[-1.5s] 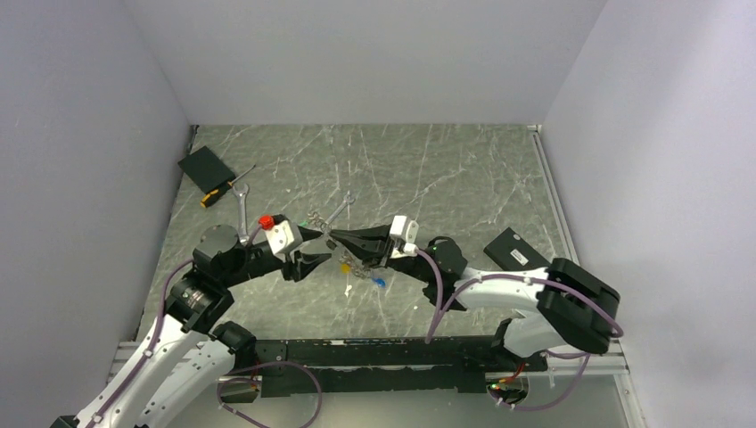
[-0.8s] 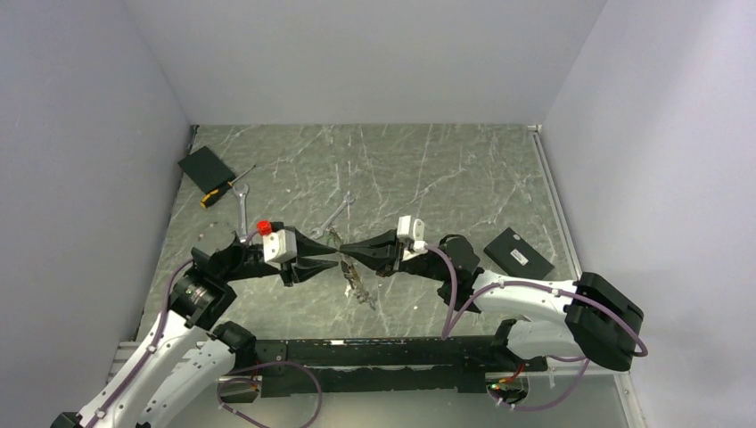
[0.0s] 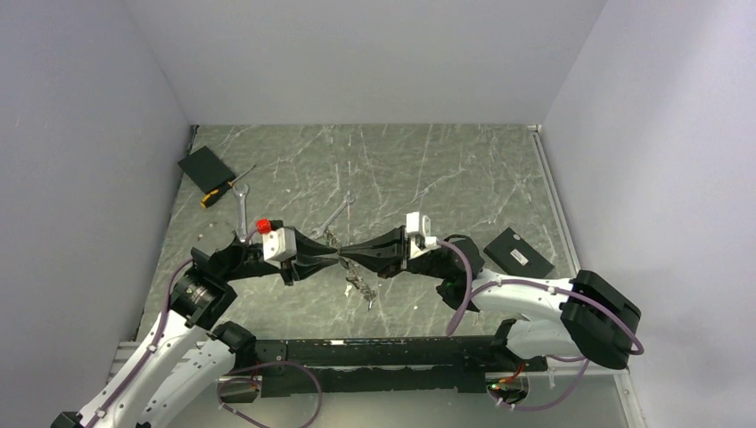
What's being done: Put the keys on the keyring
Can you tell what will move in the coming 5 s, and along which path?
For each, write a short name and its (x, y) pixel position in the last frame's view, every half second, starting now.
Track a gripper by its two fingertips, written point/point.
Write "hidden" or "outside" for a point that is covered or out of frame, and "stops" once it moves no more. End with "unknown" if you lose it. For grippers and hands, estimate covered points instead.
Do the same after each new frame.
large metal keyring with tagged keys: (350, 267) (348, 269) (345, 271) (342, 271) (340, 272) (332, 271) (336, 273) (336, 273) (331, 272) stops
robot's right gripper: (340, 251)/(340, 250) (335, 251)/(335, 250) (333, 252)/(333, 251) (333, 251)/(333, 251) (336, 269)/(337, 246) (337, 256)/(340, 237) (339, 260)/(341, 247) (334, 258)/(335, 246) (332, 259)/(332, 251) (332, 256)/(332, 256) (335, 250)/(335, 249)

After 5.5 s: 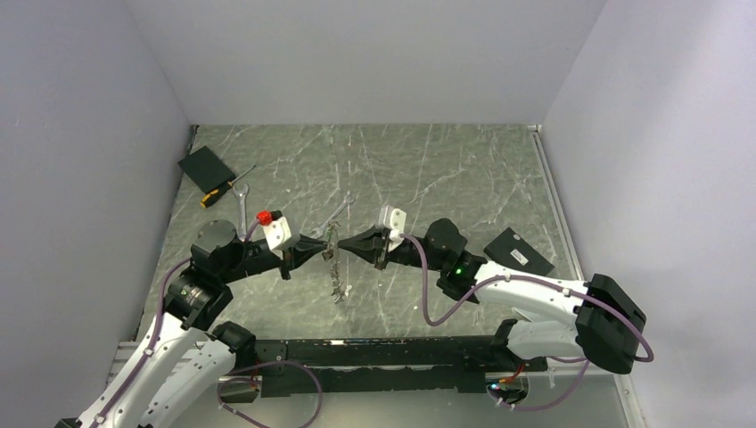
large metal keyring with tagged keys: (334, 261) (323, 257) (330, 264) (338, 272) (333, 274) (334, 277) (335, 272) (335, 268) (335, 263) (337, 257) (338, 251)
robot's right gripper: (338, 242)/(338, 242) (342, 227)/(342, 226) (343, 248)/(345, 229) (340, 260)/(339, 241) (334, 264)/(332, 252) (331, 259)/(331, 259) (331, 256)/(331, 255) (333, 250)/(333, 249) (337, 245)/(337, 244) (339, 237)/(339, 237) (338, 232)/(338, 232)

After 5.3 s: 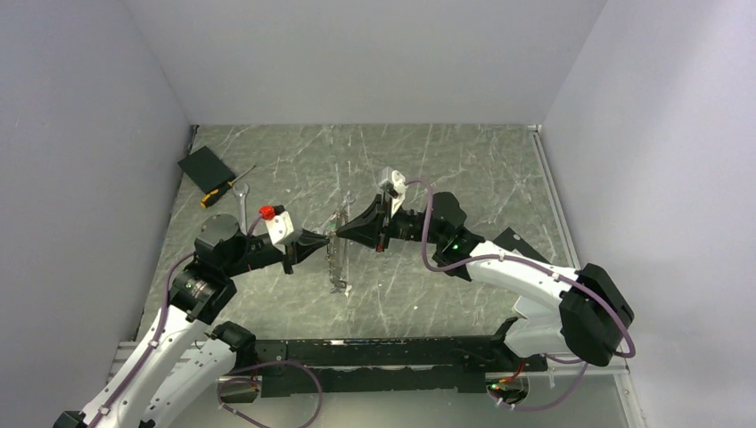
large metal keyring with tagged keys: (339, 248) (333, 250) (334, 250) (336, 246) (341, 246) (331, 264) (339, 270) (324, 254) stops
robot's left gripper: (329, 240)/(329, 240) (325, 236)/(325, 236) (323, 238)/(323, 238) (321, 234)/(330, 255) (321, 235)/(327, 249) (330, 245)/(332, 252) (330, 248)/(330, 248) (326, 243)/(326, 243) (299, 212)/(323, 239) (264, 205)/(298, 221) (253, 204)/(289, 219)
robot's right gripper: (337, 230)/(337, 230) (333, 226)/(333, 226) (330, 229)/(330, 229) (330, 228)/(330, 228) (338, 229)/(339, 229) (333, 246)/(333, 245) (331, 250)/(333, 243) (336, 251)/(342, 238) (343, 247)/(366, 221) (362, 229)/(392, 212) (356, 221)/(387, 206)

